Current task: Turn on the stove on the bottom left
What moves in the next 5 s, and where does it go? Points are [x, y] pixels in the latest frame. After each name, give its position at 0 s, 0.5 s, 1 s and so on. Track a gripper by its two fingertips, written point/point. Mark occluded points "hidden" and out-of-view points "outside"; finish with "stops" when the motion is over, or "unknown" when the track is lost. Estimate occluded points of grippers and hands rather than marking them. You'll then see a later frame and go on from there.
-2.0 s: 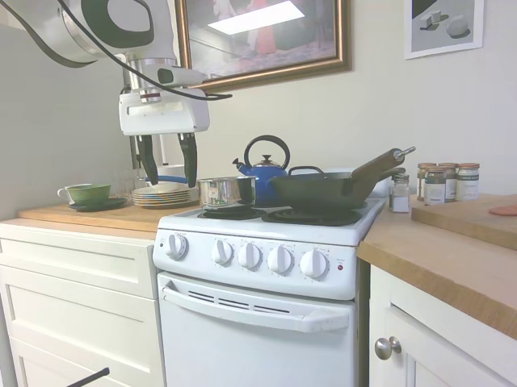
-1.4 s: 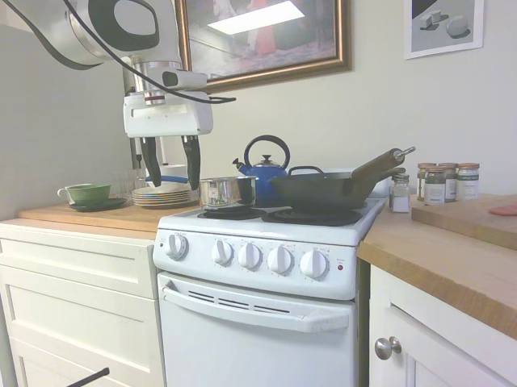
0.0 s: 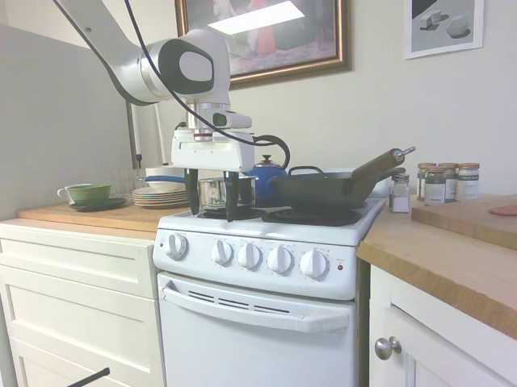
gripper: [229, 216]/[200, 211] [237, 227]/[209, 221] [242, 231]/[213, 225] [238, 231]/[214, 226] [232, 229]/[220, 226] [227, 227]/[226, 227] [230, 237]/[230, 237] [231, 240]/[231, 240] [233, 239]/[233, 239] [227, 242]/[227, 242] [223, 241]/[223, 241]

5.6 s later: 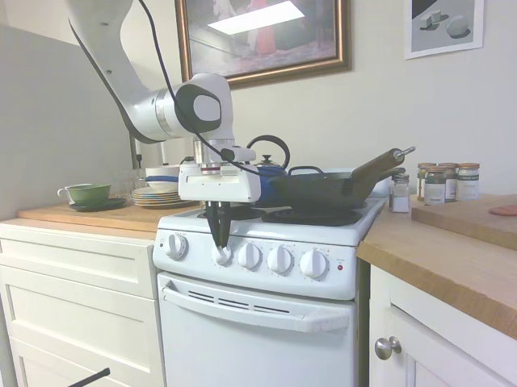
gripper: [220, 241]/[220, 241] [212, 244]/[212, 244] [212, 250]/[212, 250] [212, 254]/[212, 254] [214, 255]/[214, 255] [210, 254]/[210, 254] [201, 243]/[201, 243] [202, 228]/[202, 228] [202, 228]/[202, 228] [207, 227]/[198, 226] [216, 229]/[195, 225]

